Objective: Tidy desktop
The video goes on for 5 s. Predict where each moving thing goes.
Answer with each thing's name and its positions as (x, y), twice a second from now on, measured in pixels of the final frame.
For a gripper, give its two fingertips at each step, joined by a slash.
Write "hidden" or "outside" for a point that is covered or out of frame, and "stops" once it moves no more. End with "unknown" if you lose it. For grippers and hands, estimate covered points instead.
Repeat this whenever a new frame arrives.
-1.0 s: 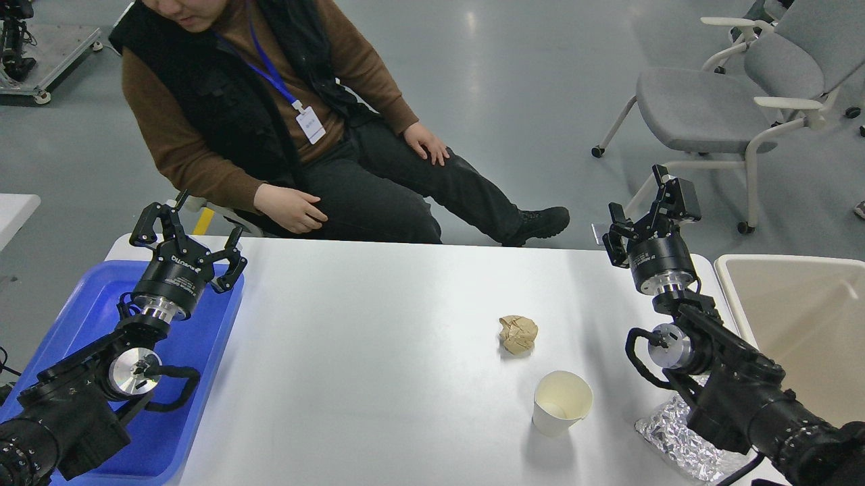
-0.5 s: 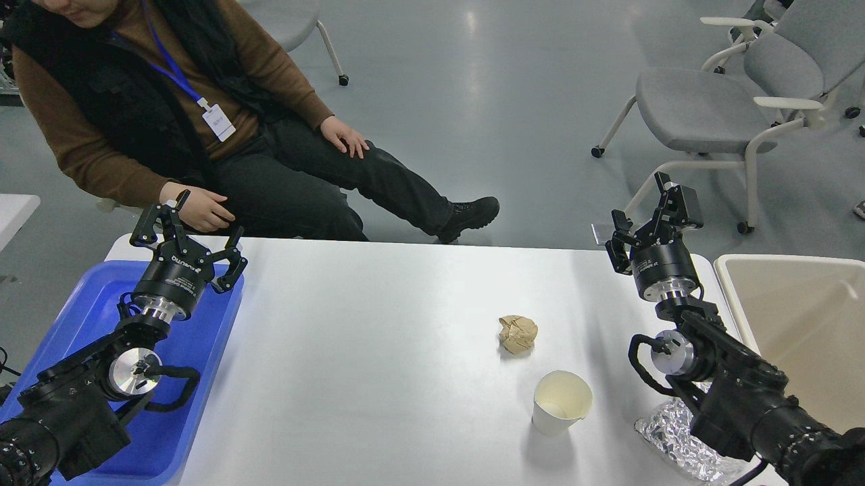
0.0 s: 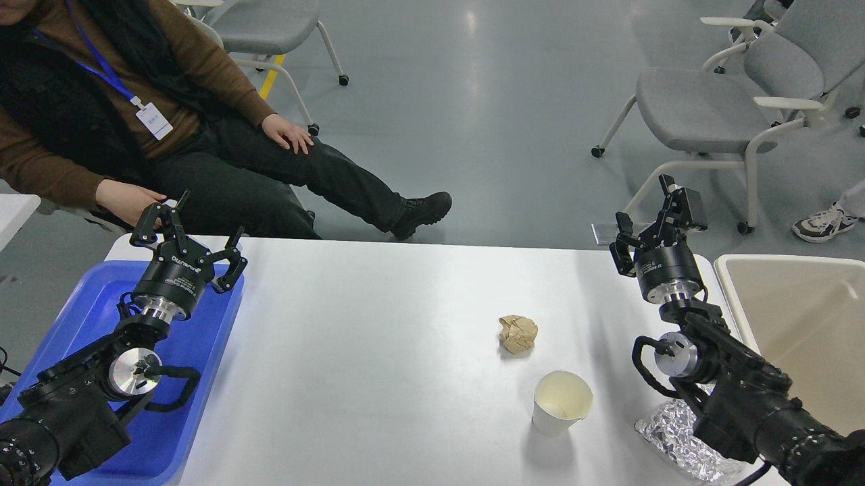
white paper cup: (561, 402) (561, 402) (561, 402) (561, 402) (561, 402) (561, 402) (561, 402) (561, 402) (559, 401) (555, 384) (521, 312)
robot's right gripper: (674, 174)/(634, 207) (675, 181)/(635, 214) (652, 189)/(622, 225) (615, 209)/(629, 246) (560, 220)/(601, 224) (560, 319)/(597, 299) (563, 366)/(597, 344) (549, 385)/(582, 362) (557, 382)/(561, 378) (557, 378)/(557, 378) (524, 309)/(524, 309)

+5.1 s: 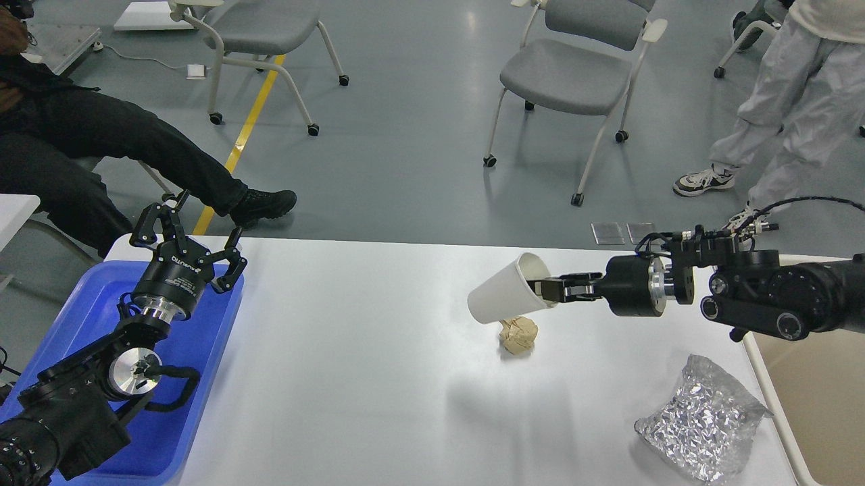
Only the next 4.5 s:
white paper cup: (511, 290) (564, 168) (733, 188) (855, 308) (850, 359) (803, 394) hidden hidden hidden hidden
robot's right gripper: (513, 263)/(513, 263) (578, 136)/(578, 136) (776, 195)/(776, 195) outside outside outside outside (807, 221)/(808, 272) (802, 103)/(771, 157) (775, 50)/(725, 105)

